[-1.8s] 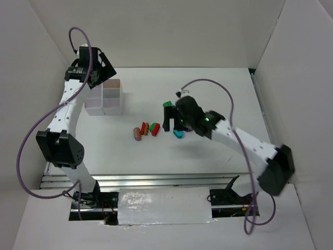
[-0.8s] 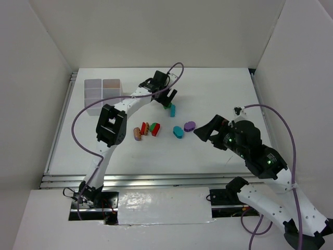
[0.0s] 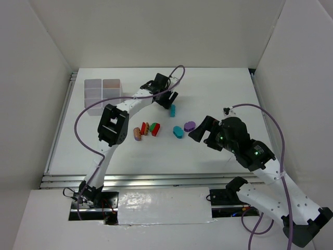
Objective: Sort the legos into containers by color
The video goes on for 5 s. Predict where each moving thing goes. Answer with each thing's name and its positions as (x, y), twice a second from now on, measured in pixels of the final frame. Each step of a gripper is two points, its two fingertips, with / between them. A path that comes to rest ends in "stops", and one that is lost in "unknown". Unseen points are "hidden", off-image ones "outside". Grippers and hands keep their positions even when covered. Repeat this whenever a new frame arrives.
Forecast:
robot's left gripper: (161, 100)/(170, 107) (163, 103)/(170, 109) (164, 104)/(169, 108) (139, 73)/(147, 73) (110, 92)/(115, 87) (106, 94)/(110, 88) (108, 95)/(112, 89) (108, 96)/(114, 88) (110, 89)/(125, 79) (92, 112)/(110, 103) (95, 113)/(114, 107)
robot's right gripper: (190, 133)/(205, 140) (190, 134)/(205, 140) (190, 134)/(205, 140) (186, 133)/(200, 139) (181, 133)/(196, 138) (181, 132)/(195, 137) (181, 132)/(195, 137) (181, 132)/(195, 137) (169, 127)/(186, 131) (144, 131)/(157, 132) (151, 133)/(163, 134)

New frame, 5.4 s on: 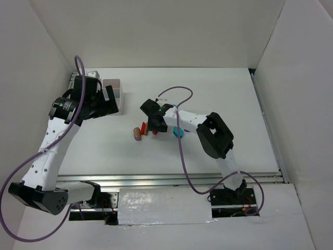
green rounded brick: hidden hidden (157, 127) (159, 114) (161, 114) hidden (168, 104) (166, 111) (168, 112) (167, 110) (146, 95)
long red brick: (156, 129) (157, 129) hidden (165, 112) (166, 111) (168, 106) (173, 106) (171, 114) (172, 115) (174, 114) (182, 112)
robot's left gripper: (98, 113)/(117, 108) (100, 111)/(119, 107) (109, 110)/(126, 105) (141, 115)/(154, 108) (158, 116)/(167, 110) (165, 111)/(169, 108) (171, 105)/(172, 105) (170, 114)/(169, 117) (171, 113)/(171, 115) (171, 113)/(171, 115) (149, 93)/(151, 94)
robot's right gripper: (153, 130)/(162, 131) (156, 131)/(160, 131) (161, 137)/(166, 136) (160, 122)/(165, 121) (162, 121)/(167, 120) (158, 122)/(173, 118) (173, 118)/(180, 114) (175, 109)/(177, 106) (170, 111)/(172, 109) (174, 110)/(175, 108) (181, 107)/(183, 106)

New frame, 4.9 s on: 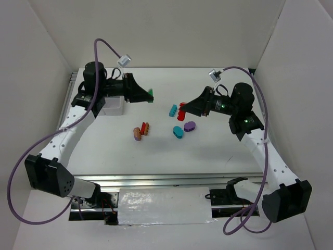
green rounded brick: (150, 96) (110, 92) (109, 90) (110, 94) hidden (117, 97) (117, 97) hidden hidden hidden (117, 97)
long red brick: (182, 111) (187, 113) (187, 115) (184, 117) (183, 119) (182, 120) (178, 118) (173, 113) (167, 113) (168, 110) (150, 88)
robot's left gripper: (152, 96)/(153, 97) (108, 94)/(112, 89) (105, 96)/(108, 90) (108, 97)/(111, 91) (109, 94)/(112, 87) (109, 96)/(114, 87) (153, 84)/(160, 85) (162, 104)/(160, 114) (169, 110)/(166, 117) (170, 112)/(169, 115) (156, 90)/(159, 93)
robot's right gripper: (181, 107)/(183, 106) (186, 109)/(189, 108) (186, 111)/(189, 109) (183, 113)/(186, 112) (182, 115)/(184, 114) (181, 116)/(183, 115) (177, 111)/(179, 111) (173, 107)/(172, 105) (166, 108)/(166, 105) (167, 106)/(167, 103) (175, 101)/(181, 95)

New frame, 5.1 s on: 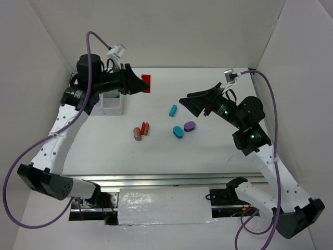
long red brick: (146, 84) (114, 101) (111, 98) (113, 97) (110, 102) (108, 105) (107, 105) (107, 105) (107, 105) (107, 105) hidden
red sloped brick: (143, 128) (143, 128) (143, 128) (143, 128) (143, 128) (143, 128) (143, 128) (143, 128) (145, 129) (148, 131) (154, 113)
thin brown brick: (147, 129) (147, 129) (147, 129) (147, 129) (147, 129) (147, 129) (147, 129) (147, 129) (149, 130) (151, 131) (157, 114)
robot's left gripper: (145, 85)/(149, 86) (107, 102)/(111, 96) (108, 100)/(110, 94) (111, 101)/(113, 95) (110, 103)/(112, 95) (108, 101)/(113, 88) (84, 101)/(98, 88) (86, 121)/(105, 113) (92, 121)/(110, 115) (101, 122)/(118, 117) (137, 126)/(148, 126)
robot's right gripper: (180, 99)/(188, 94) (185, 102)/(195, 100) (181, 109)/(190, 105) (179, 111)/(188, 107) (179, 112)/(187, 108) (175, 110)/(185, 109) (145, 119)/(162, 122) (143, 122)/(156, 124) (145, 127)/(153, 128) (148, 129)/(155, 130) (155, 107)/(162, 109)

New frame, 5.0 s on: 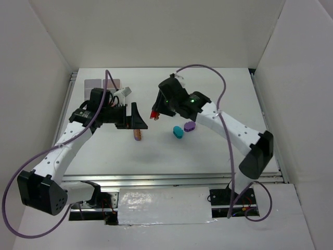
red sloped brick: (153, 113) (157, 109) (160, 108) (161, 108) (161, 106) (161, 105) (150, 104) (130, 103) (110, 101) (111, 100) (116, 100)
thin brown brick: (157, 114) (161, 110) (163, 109) (164, 109) (164, 108) (165, 108) (167, 109) (172, 110) (177, 112) (179, 114) (178, 116)
robot's left gripper: (136, 126)/(147, 126) (150, 115)/(159, 115) (157, 115)/(161, 114) (160, 113)/(163, 113) (163, 111)/(162, 112) (163, 112)/(161, 114) (161, 111)/(160, 113) (143, 100)/(144, 100) (105, 105)/(108, 99) (112, 104)/(114, 98) (116, 104)/(118, 98)
robot's right gripper: (154, 109)/(161, 111) (158, 106)/(165, 108) (157, 107)/(165, 108) (154, 100)/(171, 105) (164, 109)/(168, 107) (163, 107)/(164, 106) (165, 109)/(166, 107) (171, 111)/(173, 109) (176, 111)/(179, 110) (177, 114)/(180, 112) (176, 116)/(178, 114)

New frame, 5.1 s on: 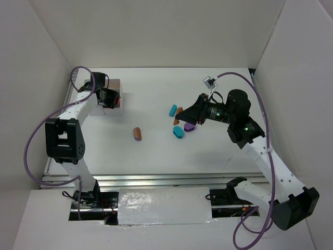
red sloped brick: (117, 100) (116, 104) (114, 106) (114, 106) hidden hidden (114, 106) stops
thin brown brick: (178, 116) (178, 117) (176, 115) (173, 109) (167, 106) (156, 100) (123, 75) (102, 79) (100, 83) (98, 87) (97, 85)
robot's left gripper: (117, 104)/(119, 98) (115, 107)/(119, 97) (112, 97)/(119, 85) (147, 97)/(152, 99) (167, 115)/(165, 123) (168, 117)/(166, 120) (133, 82)/(137, 82) (100, 86)/(102, 80) (101, 85)/(103, 79) (99, 90)/(100, 83) (98, 88)/(99, 81)
robot's right gripper: (176, 116)/(178, 114) (175, 116)/(178, 115) (175, 116)/(177, 115) (171, 108)/(173, 108) (164, 106)/(164, 105) (162, 110)/(161, 105) (178, 100)/(185, 97) (178, 109)/(186, 110) (179, 113)/(188, 113) stops

